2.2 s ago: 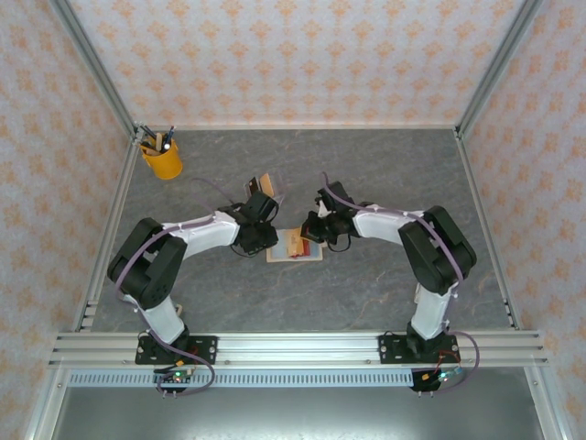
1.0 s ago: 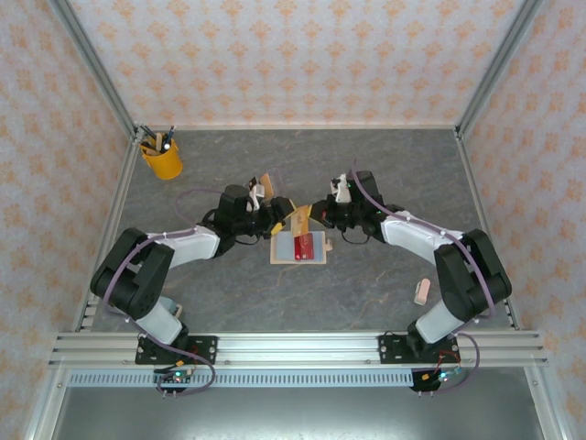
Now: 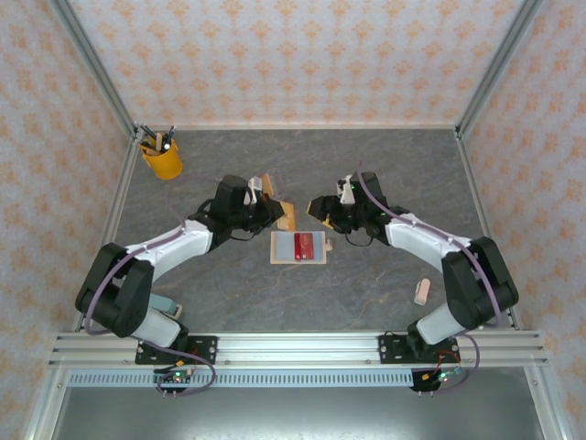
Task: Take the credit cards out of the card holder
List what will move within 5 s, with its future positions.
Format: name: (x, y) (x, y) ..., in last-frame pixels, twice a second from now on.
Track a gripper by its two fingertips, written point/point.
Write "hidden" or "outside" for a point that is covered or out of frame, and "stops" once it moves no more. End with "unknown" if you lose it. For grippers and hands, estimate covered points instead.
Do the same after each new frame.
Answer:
gold credit card: (287, 216) (280, 203) (272, 189) (270, 186) stops
robot's left gripper: (285, 212)/(285, 212) (262, 179)/(262, 179) (264, 178)/(264, 178) (265, 179)/(269, 178) (264, 187)/(273, 185) (258, 224)/(274, 219) (278, 238)/(290, 231) (287, 245)/(295, 240) (291, 244)/(298, 240) (296, 244)/(300, 241) (296, 241)/(297, 241)
robot's right gripper: (308, 211)/(319, 219) (319, 213)/(341, 222) (322, 215)/(345, 223) (322, 217)/(345, 226) (323, 218)/(344, 226) (312, 217)/(329, 220) (309, 237)/(318, 238) (307, 243)/(316, 244) stops

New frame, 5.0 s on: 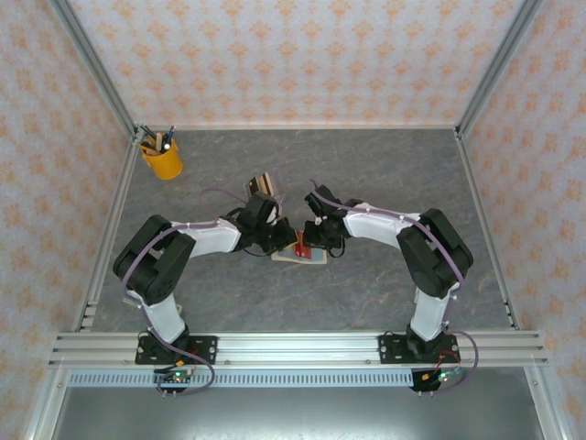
red credit card: (303, 245) (279, 236) (266, 219) hidden hidden hidden (280, 183) stops
robot's left gripper: (296, 241)/(297, 241) (273, 235)/(273, 235) (263, 211)/(263, 211) (275, 173)/(276, 173) (274, 174)/(274, 174) (276, 179)/(276, 178) (275, 182)/(284, 180) (263, 180)/(276, 176) (260, 235)/(272, 231) (273, 245)/(282, 242) (287, 241)/(288, 241)
robot's right gripper: (308, 244)/(315, 245) (306, 238)/(316, 240) (311, 217)/(333, 221) (316, 217)/(342, 222) (315, 218)/(339, 223) (314, 219)/(338, 224) (313, 222)/(336, 227) (313, 225)/(334, 230) (306, 228)/(323, 230) (309, 236)/(325, 238) (310, 237)/(322, 238)

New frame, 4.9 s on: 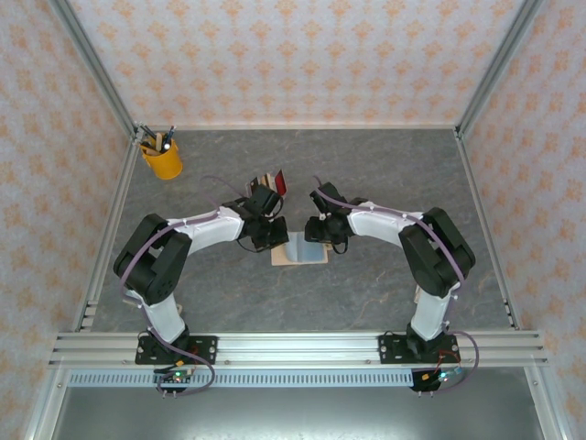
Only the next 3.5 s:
robot's left gripper: (285, 242)/(285, 242) (293, 240)/(294, 239) (237, 212)/(261, 204) (149, 213)/(182, 195) (141, 223)/(172, 209) (164, 211)/(197, 205) (177, 207)/(210, 206) (176, 204)/(208, 201)
robot's right gripper: (310, 237)/(323, 238) (309, 236)/(320, 237) (320, 197)/(348, 202) (386, 171)/(421, 184) (427, 204)/(458, 219) (411, 200)/(442, 213) (398, 202)/(430, 210) (400, 199)/(432, 208)

